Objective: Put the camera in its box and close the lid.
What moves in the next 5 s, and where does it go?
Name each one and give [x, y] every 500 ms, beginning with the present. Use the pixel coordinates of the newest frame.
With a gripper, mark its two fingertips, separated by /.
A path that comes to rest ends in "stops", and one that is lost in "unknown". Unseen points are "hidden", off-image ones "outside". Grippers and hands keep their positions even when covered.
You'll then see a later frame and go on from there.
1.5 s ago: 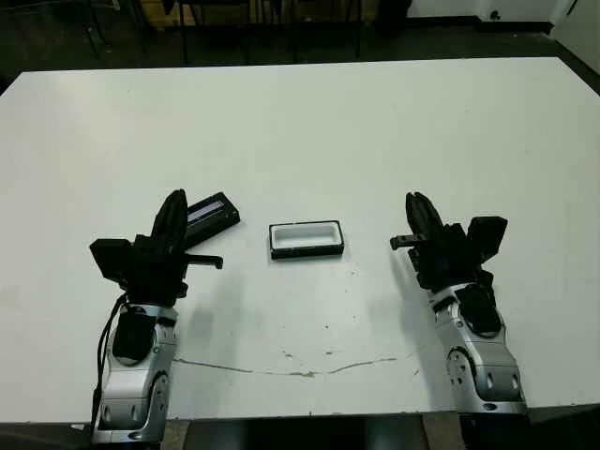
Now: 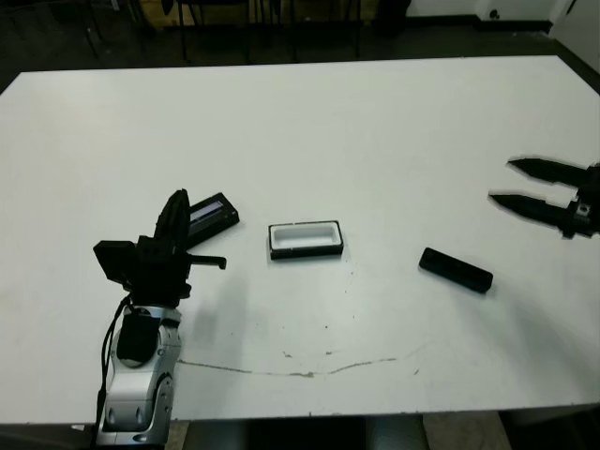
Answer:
black pocket camera: [456, 270] [456, 270] [456, 270] [456, 270] [456, 270] [456, 270] [456, 270] [456, 270] [456, 270] [455, 271] [453, 258]
right gripper: [507, 162]/[487, 195] [499, 179]/[481, 219] [491, 196]/[475, 243] [482, 214]/[468, 265] [469, 233]/[457, 280] [465, 242]/[453, 289] [468, 244]/[454, 294] [471, 246]/[455, 299] [475, 256]/[461, 298] [468, 265]/[459, 290] [465, 255]/[458, 274]

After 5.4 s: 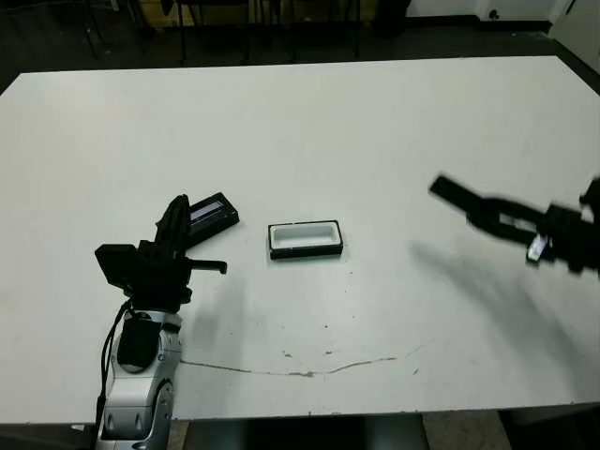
black pocket camera: [465, 200] [377, 168] [327, 203] [312, 221] [310, 226] [308, 229] [305, 231] stops
left gripper: [180, 196]/[187, 195] [178, 197]/[185, 196] [178, 196]/[185, 195] [179, 196]/[185, 195] [179, 197]/[186, 196] [179, 197]/[186, 196] [179, 197]/[186, 196] [179, 199]/[186, 198] [180, 202]/[187, 201] [177, 200]/[183, 199] [138, 157]/[158, 167]
right gripper: [474, 200]/[466, 216] [388, 162]/[383, 185] [338, 191]/[340, 214] [322, 207]/[325, 230] [318, 212]/[323, 235] [318, 214]/[322, 237] [314, 217]/[319, 240] [314, 204]/[319, 231] [318, 179]/[325, 216] [367, 115]/[341, 171] [407, 118]/[374, 161]

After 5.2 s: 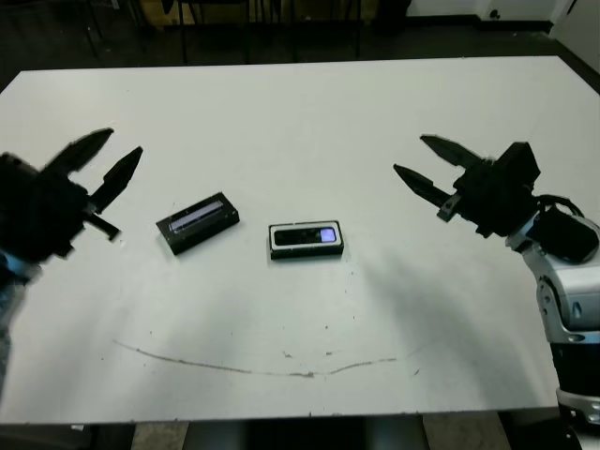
black box lid with label: [198, 223] [198, 223] [198, 223] [198, 223] [198, 223] [200, 221] [209, 214] [227, 213] [248, 217] [269, 220] [277, 224]
left gripper: [113, 129]/[142, 147] [162, 145]/[196, 188] [177, 171]/[206, 216] [179, 191]/[206, 238] [184, 202]/[209, 246] [184, 207]/[210, 240] [193, 205]/[214, 234] [211, 203]/[229, 234] [232, 205]/[249, 237] [253, 206]/[269, 240] [261, 211]/[276, 245]
right gripper: [420, 137]/[393, 166] [406, 153]/[399, 159] [402, 158]/[396, 166] [401, 165]/[395, 172] [399, 168]/[394, 175] [399, 170]/[394, 177] [400, 171]/[395, 178] [402, 172]/[396, 180] [403, 175]/[397, 182] stops

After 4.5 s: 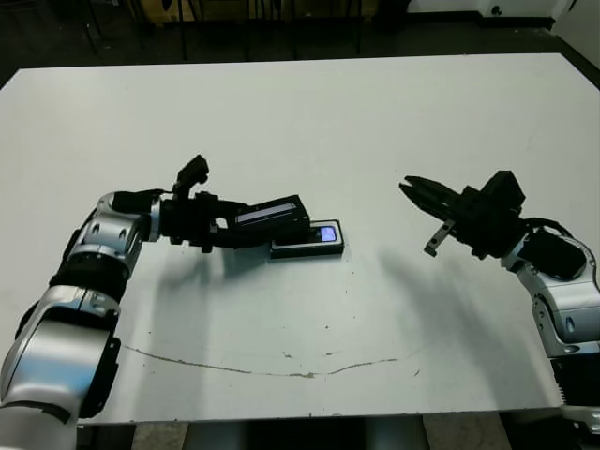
black box lid with label: [269, 220] [277, 224] [284, 228] [293, 230] [303, 230] [311, 232] [311, 235] [307, 237] stops
left gripper: [253, 206]/[269, 240] [261, 211]/[276, 245] [269, 216]/[283, 251] [278, 219]/[291, 255] [290, 219]/[301, 256] [299, 220]/[308, 258] [304, 219]/[310, 261] [289, 216]/[295, 266] [225, 224]/[235, 279] [217, 226]/[228, 271] [257, 218]/[266, 245]

